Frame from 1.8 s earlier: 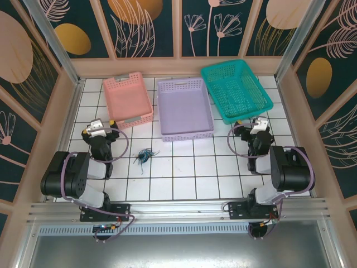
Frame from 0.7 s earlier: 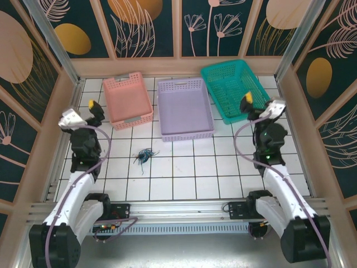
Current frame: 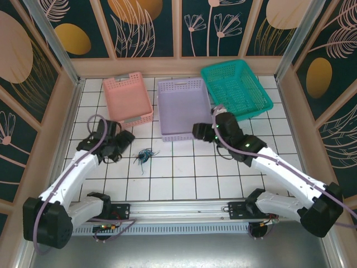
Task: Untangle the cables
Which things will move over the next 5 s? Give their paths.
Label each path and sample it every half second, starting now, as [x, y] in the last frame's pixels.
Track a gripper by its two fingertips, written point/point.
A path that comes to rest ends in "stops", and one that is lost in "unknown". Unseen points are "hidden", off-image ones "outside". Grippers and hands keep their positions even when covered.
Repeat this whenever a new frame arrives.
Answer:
black cable: [144, 156] [145, 156] [156, 156] [180, 155] [188, 155] [192, 157] [190, 161] [187, 163] [190, 164] [195, 163] [199, 161]
blue cable: [145, 156] [146, 156] [156, 156] [180, 155] [188, 155] [191, 157] [189, 162] [187, 164] [189, 164] [194, 163] [198, 162]
blue cable: [144, 158] [145, 158] [156, 157] [179, 156] [187, 156] [190, 159] [189, 164] [186, 166] [189, 166] [193, 165] [197, 164]
blue cable: [146, 155] [147, 155] [158, 155] [181, 154] [189, 154] [192, 157] [190, 161] [187, 163] [189, 164] [194, 163] [199, 161]
black cable: [144, 155] [145, 155] [156, 155] [180, 154] [189, 154] [192, 156] [190, 161] [187, 163] [189, 163] [194, 162] [199, 161]
yellow cable: [144, 156] [145, 156] [156, 156] [180, 155] [188, 155] [191, 157] [189, 162] [187, 164] [189, 164] [194, 163] [199, 162]
robot's left gripper: [121, 152]/[131, 139] [138, 162]/[148, 150] [151, 158]/[151, 158] [176, 155]/[176, 154] [180, 154]/[180, 154] [161, 158]/[164, 157] [179, 154]/[187, 150] [178, 164]/[186, 160] [179, 159]/[179, 159] [176, 159]/[184, 157] [189, 165]/[199, 166]
robot's right gripper: [197, 126]/[210, 127] [184, 141]/[196, 143] [190, 140]/[199, 146] [185, 149]/[194, 154] [193, 153]/[194, 153] [202, 159]/[203, 159] [196, 156]/[196, 156] [191, 161]/[191, 161] [197, 158]/[197, 158] [200, 156]/[200, 156] [204, 156]/[204, 157]

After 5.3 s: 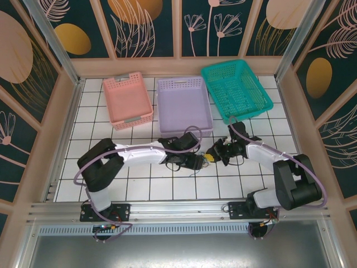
black cable: [202, 160] [206, 159] [197, 159] [190, 157] [189, 150] [188, 148] [176, 157] [176, 157] [178, 153] [187, 145] [203, 146]
blue cable: [200, 161] [204, 159] [189, 158] [174, 157] [165, 152] [159, 148] [148, 156] [146, 159] [142, 154] [133, 152] [126, 157]
blue cable: [199, 163] [203, 160] [188, 159] [174, 159] [165, 155] [159, 149] [149, 158] [146, 160] [142, 156] [133, 153] [126, 158]
blue cable: [201, 160] [205, 158] [190, 158] [175, 156] [165, 151] [159, 148] [149, 156] [146, 158] [142, 154] [133, 151] [126, 156]
black cable: [201, 160] [205, 158] [190, 158] [175, 156] [165, 151] [160, 148] [148, 155] [147, 157] [143, 153] [133, 150] [127, 155]
yellow cable: [201, 161] [205, 160] [190, 161] [174, 159] [165, 153] [159, 149] [148, 157] [146, 159] [142, 154] [133, 152] [126, 157]
robot's left gripper: [190, 162]/[199, 165] [193, 159]/[193, 159] [174, 161]/[174, 161] [165, 164]/[165, 164] [149, 158]/[149, 158] [148, 153]/[148, 153] [132, 156]/[145, 152] [146, 158]/[161, 160] [149, 157]/[150, 157] [134, 151]/[135, 151] [125, 157]/[126, 157]
robot's right gripper: [205, 157]/[205, 157] [212, 158]/[212, 158] [219, 159]/[219, 159] [226, 158]/[226, 158] [240, 147]/[240, 148] [239, 147]/[239, 147] [222, 154]/[223, 154] [222, 154]/[222, 154] [222, 153]/[222, 153] [244, 147]/[245, 147] [265, 143]/[265, 143]

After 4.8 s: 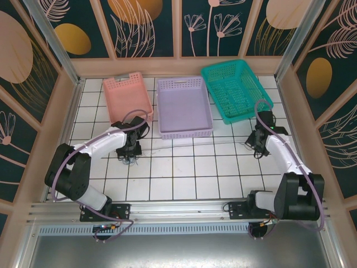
black cable: [195, 145] [215, 148] [214, 143] [213, 133] [217, 115] [219, 114] [243, 81] [249, 64] [237, 84] [233, 94] [232, 96]
robot's left gripper: [128, 155]/[129, 155] [123, 157]/[124, 157] [131, 146]/[142, 142] [147, 117]/[157, 112] [174, 81]/[183, 74] [198, 93]/[205, 82] [176, 99]/[184, 90] [170, 119]/[179, 112] [166, 119]/[176, 112] [161, 122]/[171, 115] [146, 129]/[158, 120]
robot's right gripper: [256, 147]/[256, 147] [268, 140]/[269, 140] [260, 125]/[260, 125] [248, 99]/[248, 100] [238, 78]/[238, 78] [234, 81]/[234, 81] [268, 22]/[268, 22] outside [257, 42]/[257, 42] [242, 73]/[243, 73] [240, 74]/[248, 81]

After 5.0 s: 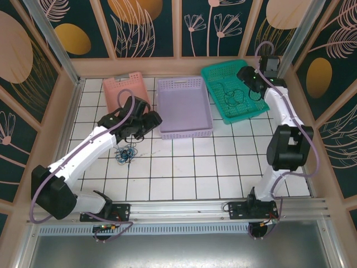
blue cable: [126, 155] [126, 155] [139, 155] [153, 156] [164, 158] [166, 159] [167, 158] [167, 155] [162, 155] [169, 155] [177, 156]
blue cable: [126, 156] [126, 156] [140, 156] [154, 157] [166, 159] [168, 160] [168, 159] [176, 157] [174, 155] [177, 155] [182, 155]
blue cable: [127, 153] [127, 153] [140, 153] [154, 153] [165, 156] [167, 157] [168, 156] [183, 154] [193, 153] [199, 154] [204, 155]
black cable: [127, 152] [127, 152] [141, 152] [154, 152] [166, 155] [168, 156] [169, 155] [185, 153] [199, 153] [206, 154] [211, 156]
yellow cable: [126, 155] [126, 155] [140, 155] [154, 156] [165, 158] [168, 160] [169, 160] [177, 160] [179, 160] [191, 162] [203, 163]
robot's left gripper: [146, 130]/[158, 121] [113, 152]/[126, 140] [127, 161]/[135, 155] [147, 158]/[147, 158] [165, 163]/[165, 163] [168, 163]/[168, 163] [167, 164]/[167, 164] [154, 162]/[154, 162] [142, 164]/[142, 164] [146, 164]/[154, 160] [154, 159]/[160, 154]
robot's right gripper: [240, 74]/[248, 80] [205, 114]/[214, 116] [194, 148]/[202, 149] [194, 147]/[201, 148] [186, 152]/[194, 154] [172, 158]/[177, 158] [173, 157]/[173, 157] [196, 154]/[196, 154] [212, 158]/[212, 158] [221, 155]/[221, 155] [221, 156]/[222, 156]

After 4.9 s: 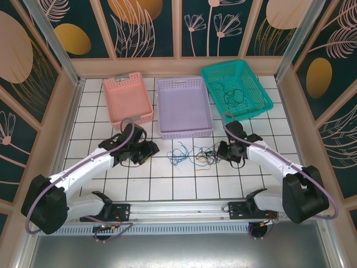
blue cable: [177, 156] [177, 156] [177, 156] [178, 156] [178, 156] [173, 149] [167, 149] [148, 141] [129, 129] [158, 111] [176, 104]
blue cable: [182, 155] [182, 155] [182, 155] [182, 155] [182, 155] [183, 150] [188, 153] [190, 156] stops
blue cable: [204, 155] [204, 155] [204, 155] [204, 155] [204, 155] [208, 153] [213, 151] [216, 149] stops
black cable: [211, 156] [211, 156] [211, 156] [211, 156] [211, 156] [221, 155] [232, 151] [239, 147] stops
yellow cable: [203, 163] [203, 163] [203, 163] [203, 163] [204, 162] [215, 161] [224, 155] [229, 151] stops
robot's left gripper: [150, 156]/[157, 151] [164, 156]/[170, 151] [164, 152]/[170, 152] [166, 155]/[173, 156] [170, 157]/[170, 157] [160, 151]/[160, 151] [130, 152]/[130, 152] [115, 139]/[115, 139] [101, 125]/[101, 125] [140, 101]/[140, 101] [173, 86]/[173, 86]
robot's right gripper: [221, 156]/[222, 156] [221, 156]/[222, 156] [221, 156]/[221, 156] [221, 157]/[221, 157] [221, 157]/[221, 157] [230, 156]/[230, 156] [246, 151]/[246, 151] [248, 149]/[248, 149] [248, 149]/[248, 149] [236, 123]/[244, 130] [216, 108]/[218, 120]

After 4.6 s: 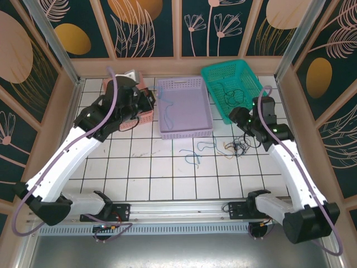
blue cable: [166, 107] [178, 104] [190, 100] [196, 100] [198, 101] [198, 100] [203, 94] [206, 80] [198, 82] [194, 84] [191, 84]
robot's left gripper: [151, 96]/[151, 96] [175, 84]/[175, 84] [181, 86]/[181, 86] [180, 82]/[180, 82] [184, 86]/[184, 86] [186, 88]/[186, 88] [173, 88]/[184, 85] [177, 109]/[178, 93] [178, 107]/[183, 100] [169, 104]/[181, 108] [183, 100]/[194, 110]
robot's right gripper: [233, 115]/[241, 121] [211, 109]/[211, 123] [198, 104]/[194, 118] [218, 96]/[221, 105] [197, 76]/[202, 81] [196, 82]/[196, 82] [206, 57]/[206, 57] [212, 39]/[212, 39] [203, 38]/[203, 38] [195, 42]/[195, 42] [189, 45]/[189, 46]

